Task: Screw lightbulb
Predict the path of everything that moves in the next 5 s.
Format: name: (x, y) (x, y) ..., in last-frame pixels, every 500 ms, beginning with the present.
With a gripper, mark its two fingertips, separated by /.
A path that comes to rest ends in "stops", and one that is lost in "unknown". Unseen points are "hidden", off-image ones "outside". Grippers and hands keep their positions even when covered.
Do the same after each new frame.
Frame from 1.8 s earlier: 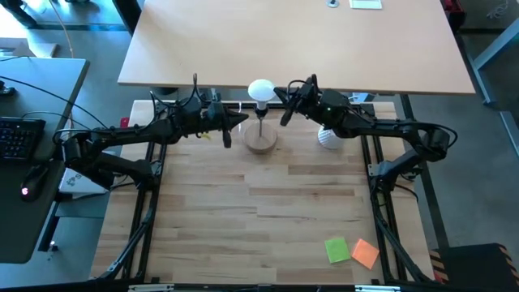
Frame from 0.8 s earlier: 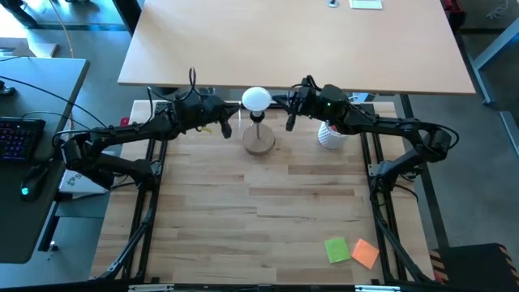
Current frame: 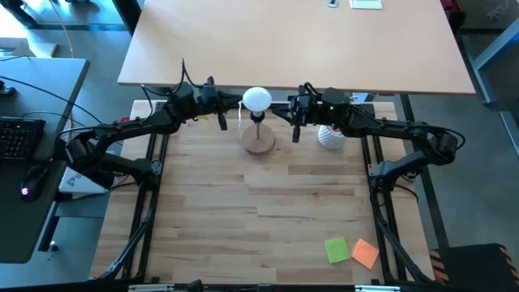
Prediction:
robot's left gripper: (242, 97)/(242, 97) (246, 102)/(246, 102) (250, 111)/(250, 111) (245, 105)/(245, 105) (247, 101)/(247, 101) (252, 112)/(252, 112) (250, 112)/(250, 112) (250, 130)/(251, 131) (251, 137)/(251, 138) (237, 139)/(238, 140) (228, 145)/(229, 146)
robot's right gripper: (273, 111)/(273, 111) (274, 104)/(274, 104) (275, 96)/(275, 96) (277, 96)/(277, 96) (273, 102)/(273, 102) (277, 92)/(277, 92) (275, 111)/(276, 108) (260, 126)/(263, 119) (259, 123)/(260, 122) (252, 142)/(252, 142) (256, 137)/(258, 134)

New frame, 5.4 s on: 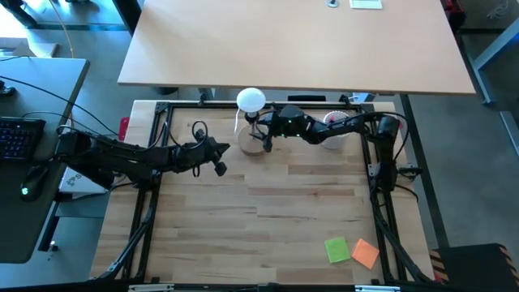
white lightbulb: (251, 101) (249, 110) (246, 119) (244, 125) stops
lamp stand with round wooden base: (253, 135) (251, 144) (249, 152) stops
robot's left gripper: (229, 145)/(230, 146) (230, 145)/(230, 145) (230, 145)/(230, 146) (230, 145)/(230, 145) (225, 136)/(226, 137) (227, 130)/(228, 131) (227, 122)/(227, 123) (226, 120)/(226, 120) (231, 123)/(231, 123) (230, 124)/(230, 124) (232, 116)/(232, 116)
robot's right gripper: (250, 134)/(253, 123) (248, 129)/(249, 128) (244, 147)/(244, 145) (247, 153)/(248, 149) (272, 142)/(276, 133) (283, 139)/(283, 139) (264, 135)/(264, 135) (262, 129)/(262, 129) (263, 120)/(263, 120) (265, 124)/(265, 124) (260, 129)/(260, 129)

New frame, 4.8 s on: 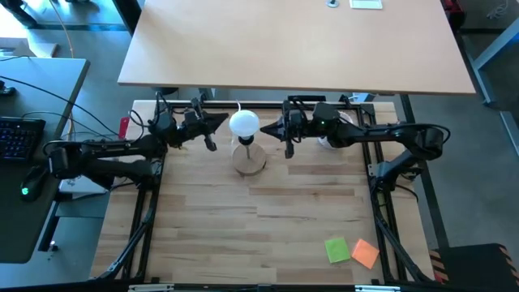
white lightbulb: (244, 124) (246, 125) (241, 112) (241, 113) (241, 113) (240, 112) (238, 110) (238, 112) (240, 115) (242, 114) (243, 113)
lamp stand with round wooden base: (248, 155) (251, 155) (246, 145) (246, 145) (246, 145) (245, 144) (244, 143) (243, 144) (244, 147) stops
robot's left gripper: (228, 115)/(228, 115) (235, 117)/(235, 117) (236, 131)/(236, 131) (235, 129)/(235, 129) (226, 108)/(226, 108) (232, 119)/(232, 119) (233, 125)/(233, 125) (222, 104)/(222, 104) (227, 107)/(227, 107) (229, 118)/(229, 118) (226, 114)/(226, 114)
robot's right gripper: (261, 129)/(261, 129) (260, 128)/(260, 128) (262, 115)/(262, 115) (263, 118)/(263, 118) (255, 119)/(255, 119) (252, 113)/(252, 113) (255, 104)/(255, 104) (253, 107)/(253, 107) (253, 106)/(253, 106) (264, 91)/(264, 91) (262, 120)/(262, 120)

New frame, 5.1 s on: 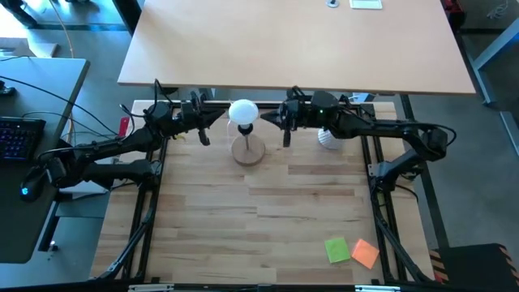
white lightbulb: (243, 113) (243, 112) (242, 109) (242, 108) (243, 107) (244, 104) (243, 103) (243, 103) (246, 100) (228, 97) (215, 87)
lamp stand with round wooden base: (247, 145) (247, 145) (247, 142) (247, 141) (248, 140) (248, 137) (248, 137) (248, 137) (247, 134) (233, 128) (225, 122)
robot's left gripper: (225, 111)/(225, 111) (228, 112)/(228, 112) (231, 120)/(231, 120) (228, 115)/(228, 115) (227, 103)/(227, 103) (230, 106)/(230, 106) (233, 115)/(233, 115) (225, 99)/(225, 99) (238, 100)/(238, 100) (232, 113)/(232, 113) (224, 111)/(224, 111)
robot's right gripper: (262, 117)/(262, 117) (258, 114)/(258, 114) (259, 107)/(259, 107) (264, 105)/(264, 105) (260, 112)/(260, 112) (259, 103)/(259, 103) (264, 90)/(264, 90) (257, 108)/(257, 108) (258, 104)/(258, 104) (261, 97)/(261, 97) (259, 104)/(259, 104)

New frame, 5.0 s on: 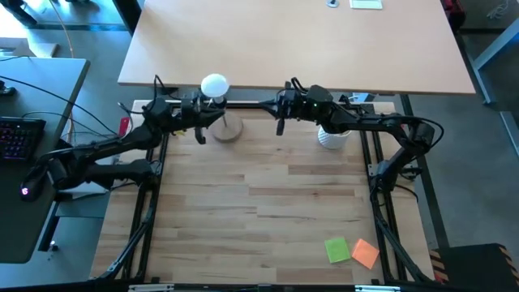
white lightbulb: (215, 87) (215, 87) (215, 87) (226, 101) (238, 127) (247, 142) (247, 150) stops
lamp stand with round wooden base: (225, 122) (225, 122) (225, 122) (235, 136) (247, 160) (253, 173) (251, 178) stops
robot's left gripper: (225, 111)/(225, 111) (219, 116)/(220, 118) (222, 113)/(228, 119) (236, 124)/(236, 125) (251, 156)/(252, 157) (256, 166)/(256, 168) (253, 172)/(253, 177) (238, 169)/(239, 178) (229, 157)/(230, 162) (227, 138)/(227, 138) (230, 141)/(230, 141)
robot's right gripper: (259, 103)/(259, 103) (256, 124)/(256, 124) (265, 147)/(265, 147) (284, 148)/(284, 148) (294, 155)/(294, 155) (290, 160)/(290, 160) (284, 165)/(284, 165) (283, 164)/(283, 164) (286, 158)/(286, 158) (274, 154)/(274, 154) (263, 151)/(263, 151)

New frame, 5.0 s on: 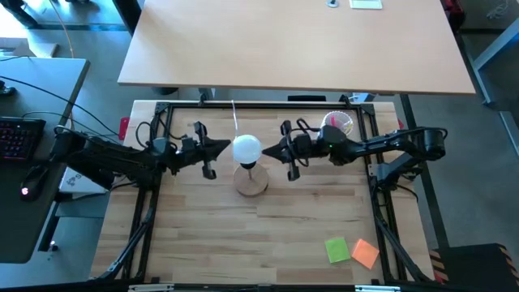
robot's left gripper: (230, 141)/(230, 141) (234, 144)/(234, 144) (234, 149)/(234, 149) (235, 150)/(235, 150) (235, 152)/(235, 152) (235, 154)/(235, 154) (235, 147)/(235, 147) (234, 139)/(234, 139) (233, 142)/(233, 142) (233, 151)/(233, 151) (234, 151)/(234, 151)
robot's right gripper: (263, 151)/(263, 151) (262, 151)/(262, 151) (262, 146)/(262, 146) (262, 142)/(262, 142) (262, 138)/(262, 138) (264, 130)/(264, 130) (270, 148)/(270, 148) (273, 150)/(273, 150) (264, 151)/(264, 151) (263, 145)/(263, 145) (263, 141)/(263, 141)

